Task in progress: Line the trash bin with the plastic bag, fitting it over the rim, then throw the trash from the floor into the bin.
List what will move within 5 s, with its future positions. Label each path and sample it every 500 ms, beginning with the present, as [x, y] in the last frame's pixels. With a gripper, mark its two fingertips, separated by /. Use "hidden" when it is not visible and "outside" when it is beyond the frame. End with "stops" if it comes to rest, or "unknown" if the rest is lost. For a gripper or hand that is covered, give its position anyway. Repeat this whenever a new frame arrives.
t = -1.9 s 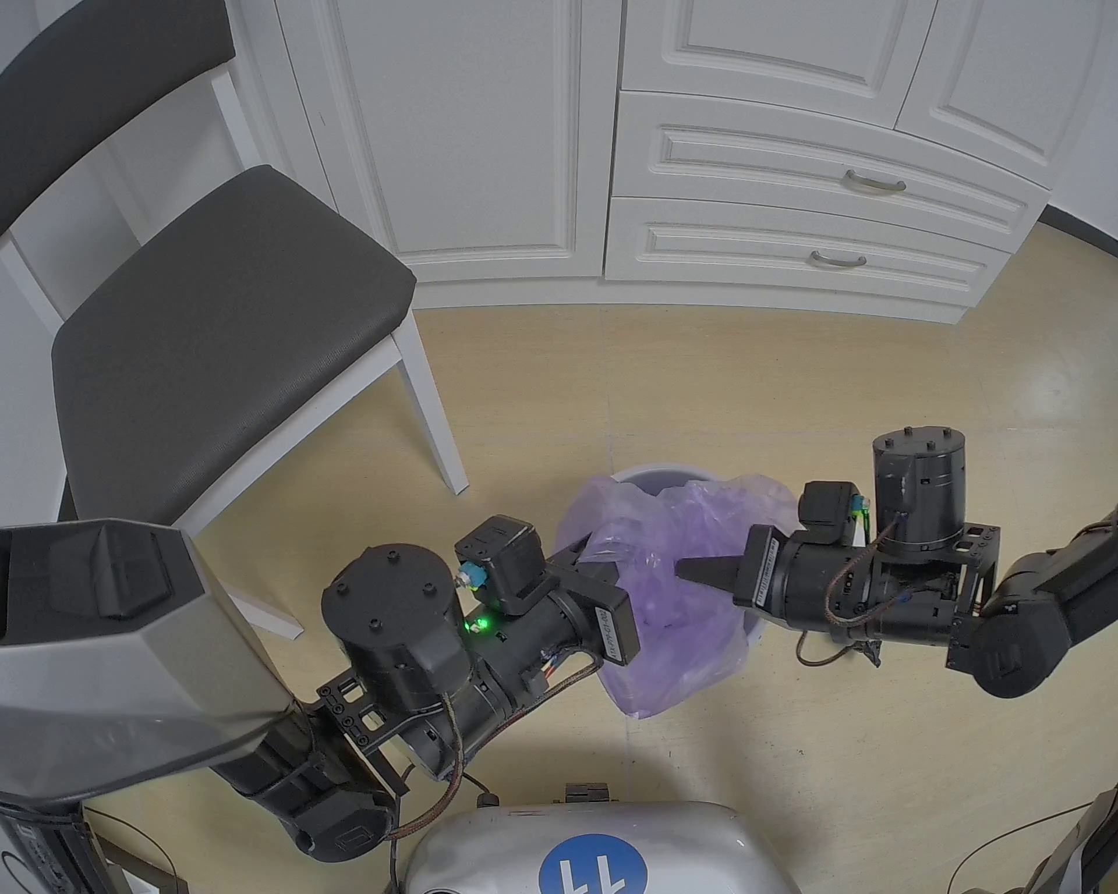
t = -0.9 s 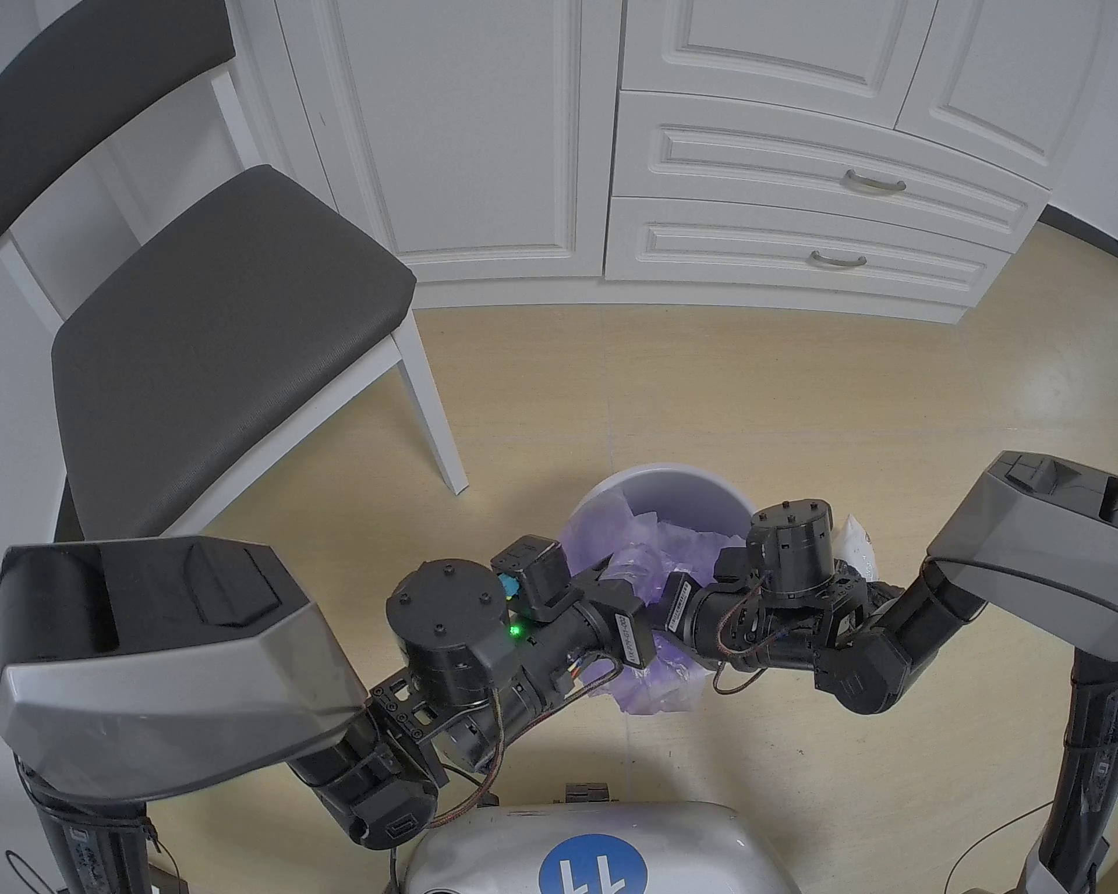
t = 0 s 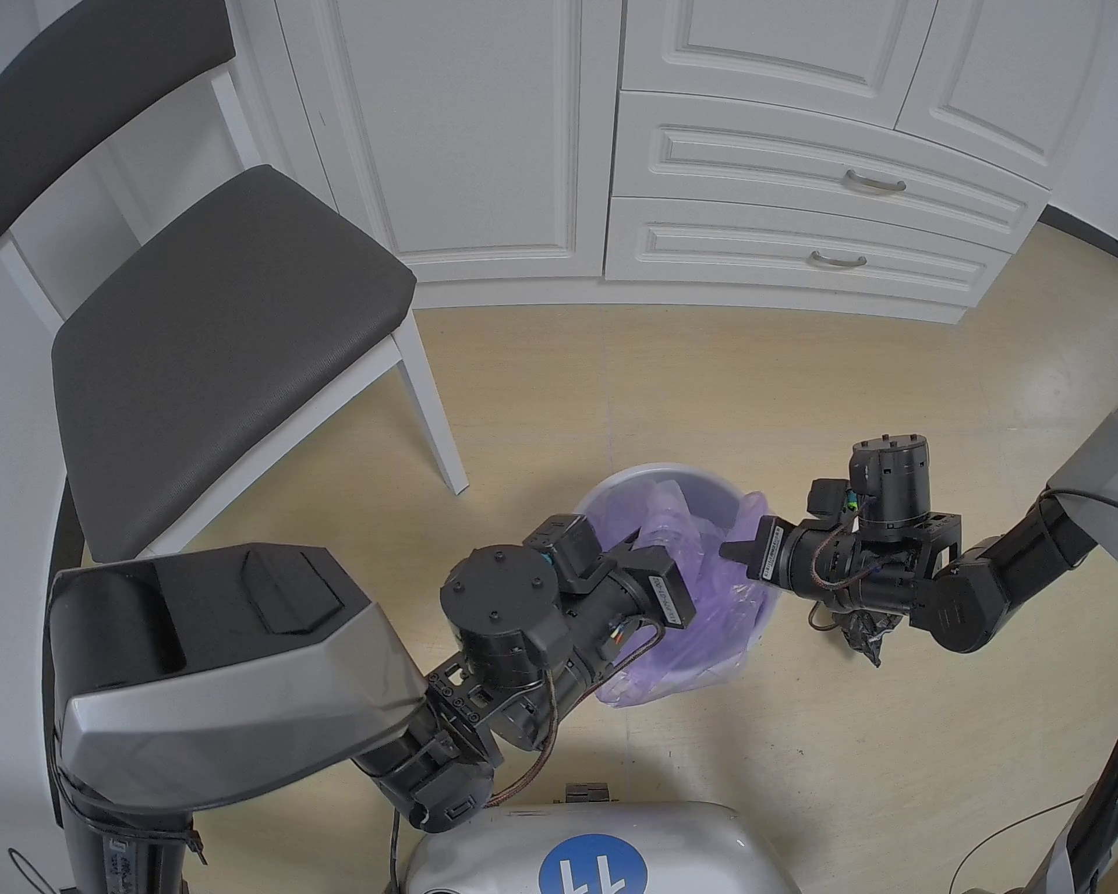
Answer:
purple plastic bag: [678, 592] [687, 587] [692, 602] [687, 603] [688, 585] [692, 564] [696, 580] [697, 594] [693, 605] [689, 620] [690, 635]
robot's left gripper: [676, 520]/[681, 520] [714, 507]/[719, 507] [714, 547]/[718, 546] [679, 570]/[684, 569] [630, 510]/[634, 509] [624, 466]/[628, 464] [615, 511]/[619, 509] [579, 536]/[584, 536] [535, 580]/[540, 581] [514, 628]/[518, 630] [515, 650]/[519, 653]
robot's right gripper: [724, 553]/[727, 554] [761, 555]/[765, 555] [779, 561]/[783, 560] [767, 570]/[771, 570] [764, 526]/[768, 525] [778, 459]/[781, 459] [793, 512]/[797, 512] [822, 540]/[825, 539] [854, 571]/[858, 569] [866, 605]/[870, 602] [879, 632]/[883, 629]

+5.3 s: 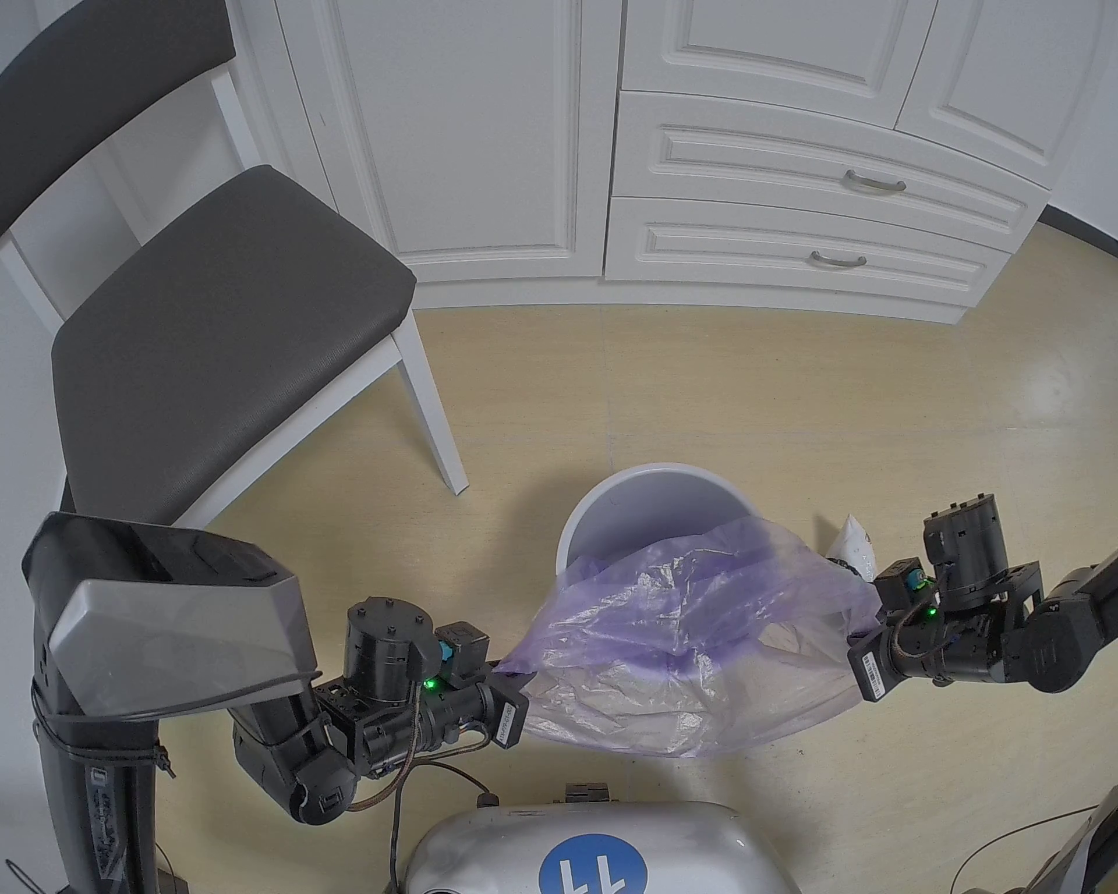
purple plastic bag: [692, 641] [681, 626] [675, 619] [678, 623] [676, 625] [678, 625] [679, 628] [683, 631] [686, 630] [689, 624] [691, 619]
robot's left gripper: [531, 668]/[535, 671] [527, 633]/[532, 635] [535, 618]/[539, 619] [531, 629]/[536, 631] stops
robot's right gripper: [853, 640]/[857, 638] [823, 618]/[826, 615] [807, 621]/[811, 619] [817, 624]/[821, 622] [823, 626]/[827, 624] [822, 631]/[835, 624] [795, 652]/[863, 606] [810, 642]/[874, 590] [821, 629]/[884, 580] [830, 597]/[892, 555] [836, 581]/[899, 545]

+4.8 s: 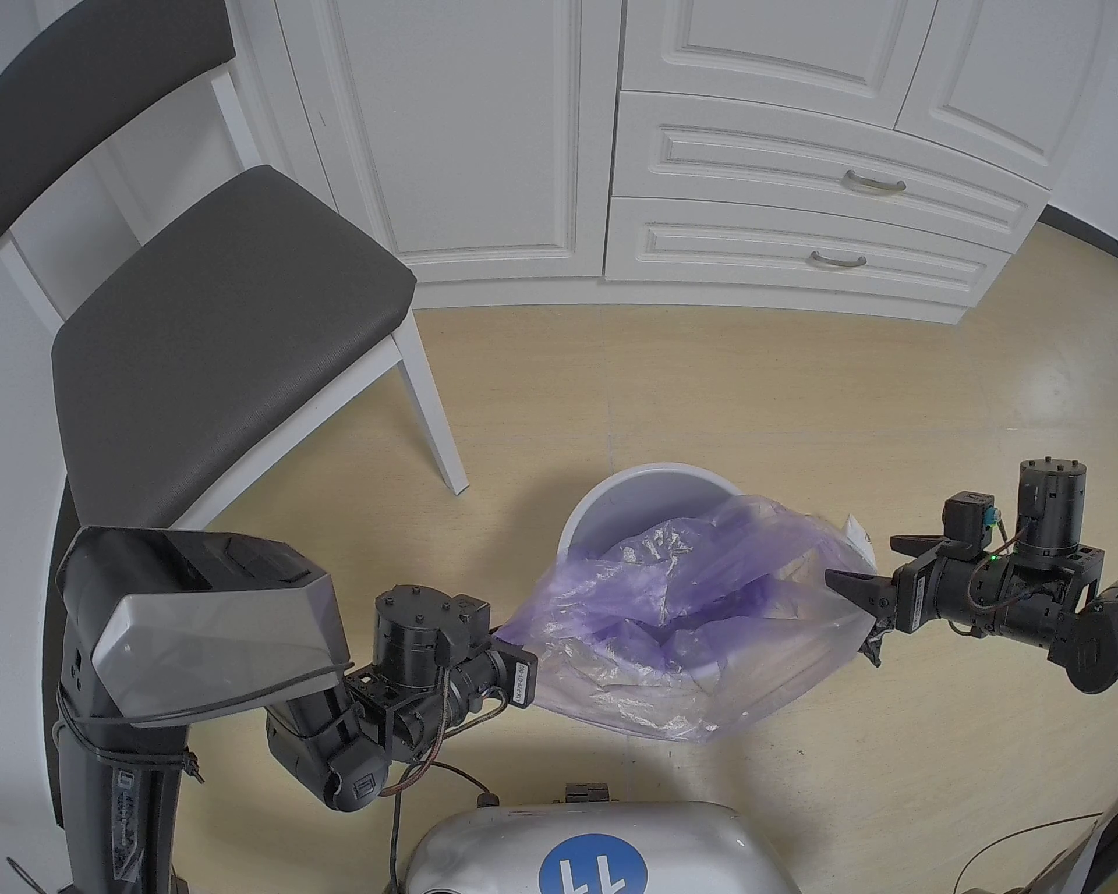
robot's left gripper: [522, 632]/[527, 633] [519, 624]/[524, 626] [507, 614]/[512, 616] [486, 602]/[491, 603] [487, 601]/[492, 602] [508, 597]/[513, 599] [526, 608]/[531, 610] [517, 618]/[532, 624] [478, 605]/[563, 635] [471, 603]/[556, 633] [469, 602]/[554, 631]
robot's right gripper: [830, 576]/[892, 544] [825, 603]/[875, 565] [878, 596]/[890, 578] [887, 598]/[899, 584] [896, 576]/[905, 563] [862, 539]/[905, 527] [817, 556]/[883, 522] [767, 614]/[839, 566] [752, 635]/[824, 581] [746, 673]/[805, 619] [757, 681]/[761, 678]

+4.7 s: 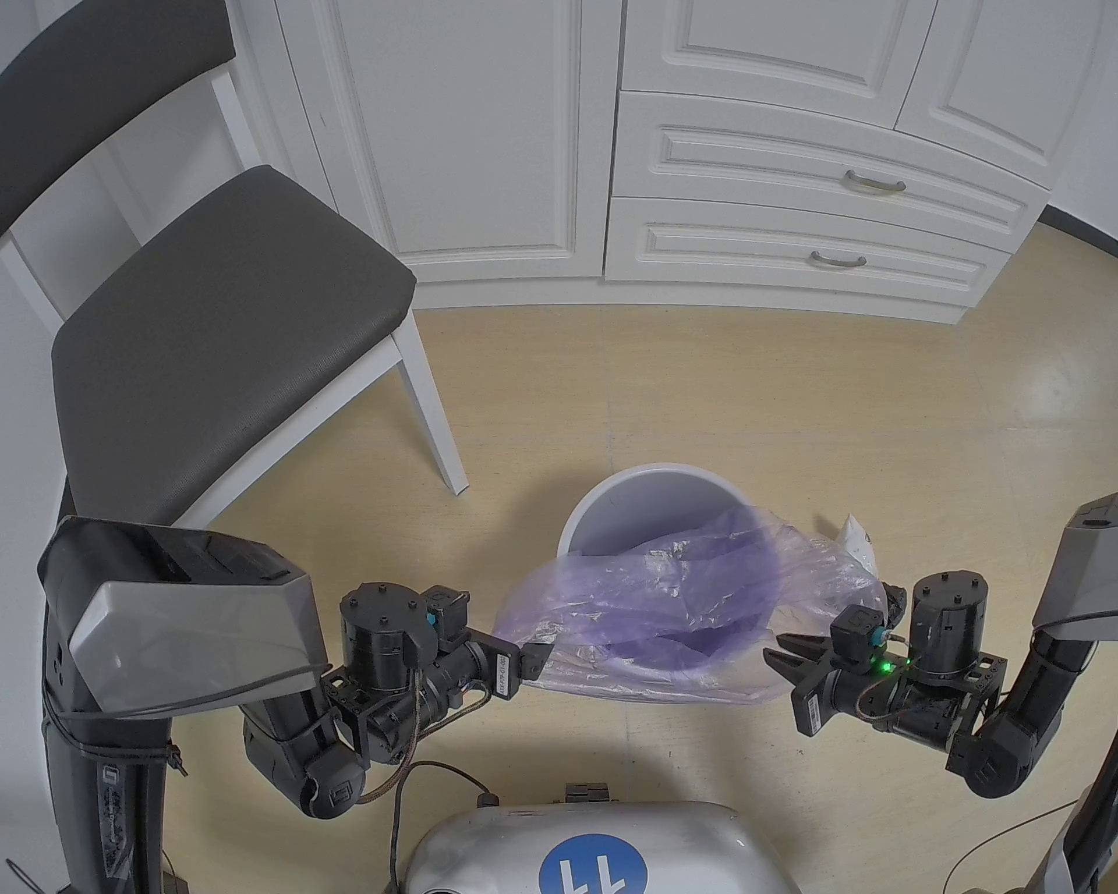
purple plastic bag: [685, 611] [684, 612] [683, 614] [683, 615] [682, 616] [681, 616] [681, 616] [681, 616] [681, 616] [677, 612] [662, 588]
robot's left gripper: [469, 603]/[554, 631] [469, 601]/[554, 630] [468, 597]/[553, 626] [467, 597]/[552, 626] [466, 597]/[551, 625] [466, 595]/[551, 624] [465, 597]/[550, 626] [463, 596]/[548, 624] [463, 595]/[547, 623] [468, 600]/[551, 633] [462, 640]/[528, 696]
robot's right gripper: [768, 654]/[779, 644] [742, 707]/[745, 704] [741, 701]/[744, 697] [751, 638]/[755, 635] [736, 678]/[739, 676] [732, 641]/[763, 616] [747, 628]/[798, 552] [732, 633]/[776, 550] [722, 604]/[741, 568] [711, 543]/[714, 540] [664, 469]/[668, 469]

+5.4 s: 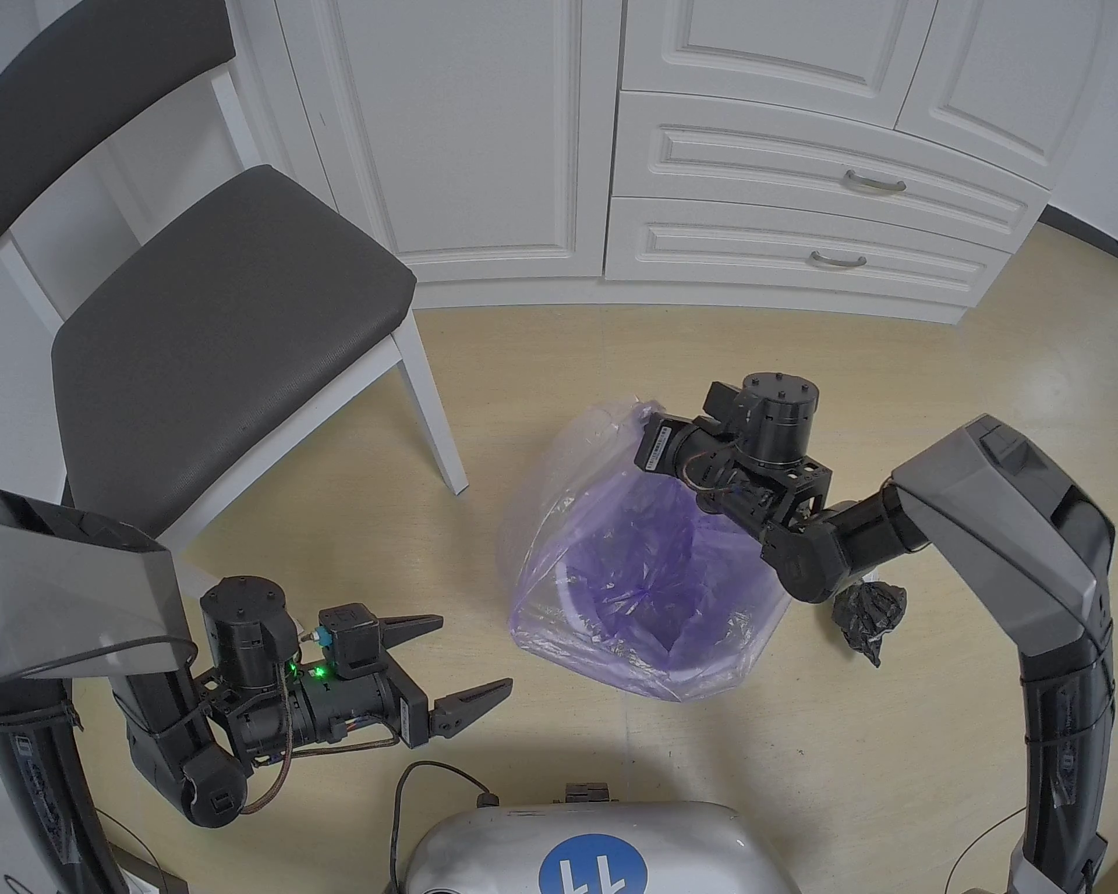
robot's left gripper: [441, 629]/[507, 689] [447, 603]/[515, 666] [456, 604]/[524, 669] [447, 577]/[524, 636] [456, 523]/[552, 562] [502, 484]/[604, 520] [507, 481]/[605, 501] [467, 489]/[562, 506] [454, 477]/[542, 487] [443, 475]/[528, 481] [460, 474]/[550, 482]
robot's right gripper: [639, 415]/[642, 416] [641, 410]/[644, 411] [617, 399]/[686, 420] [638, 438]/[713, 441] [698, 450]/[778, 441] [755, 444]/[835, 439] [751, 491]/[829, 482] [777, 548]/[849, 524] [823, 580]/[890, 547] [810, 559]/[878, 530] [767, 546]/[839, 522]

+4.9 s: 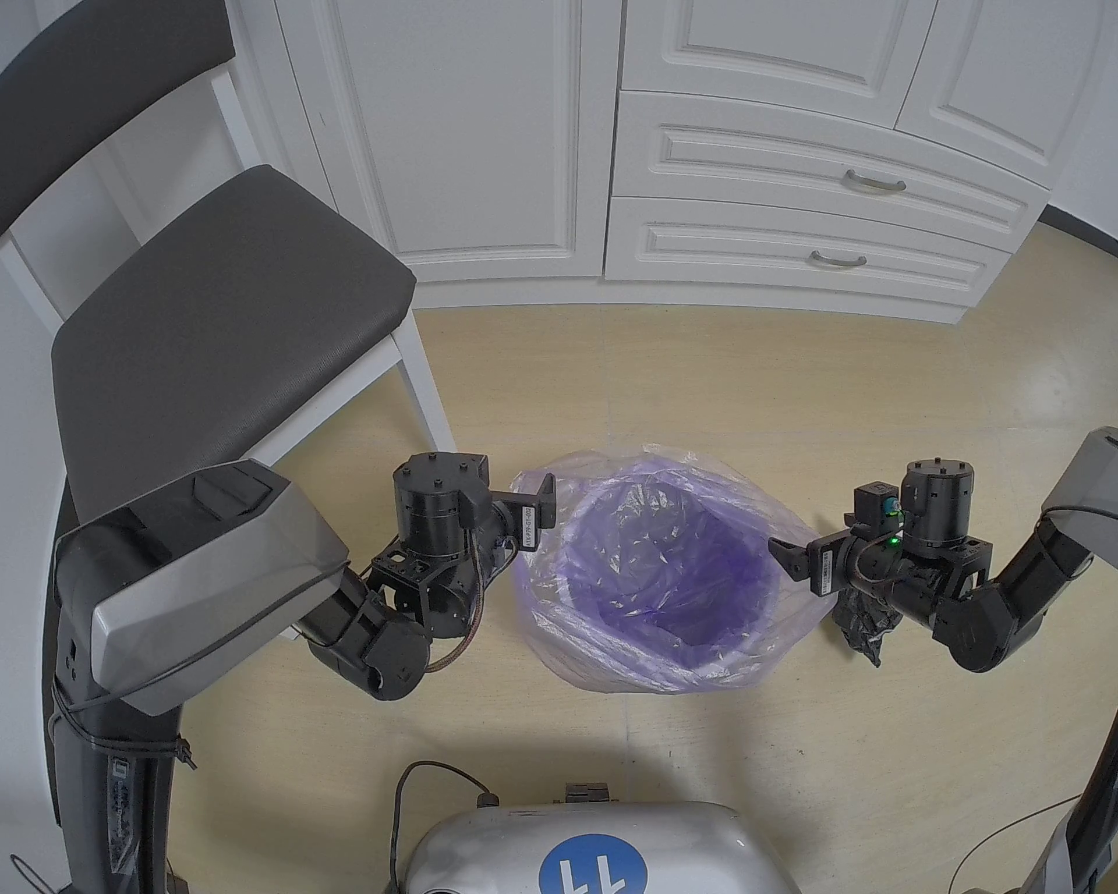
robot's left gripper: [458, 475]/[548, 484] [465, 474]/[554, 481] [473, 464]/[559, 466] [472, 469]/[553, 466] [461, 468]/[541, 460] [463, 467]/[553, 469] [469, 476]/[559, 481] [473, 483]/[563, 490] [477, 495]/[565, 502] [459, 502]/[539, 500] [458, 522]/[537, 520]
robot's right gripper: [773, 543]/[845, 520] [755, 501]/[829, 490] [752, 479]/[824, 478] [760, 473]/[827, 479] [775, 456]/[841, 467] [751, 485]/[821, 495] [736, 500]/[807, 507] [758, 484]/[826, 495] [760, 496]/[826, 507] [758, 512]/[823, 522] [768, 510]/[831, 521]

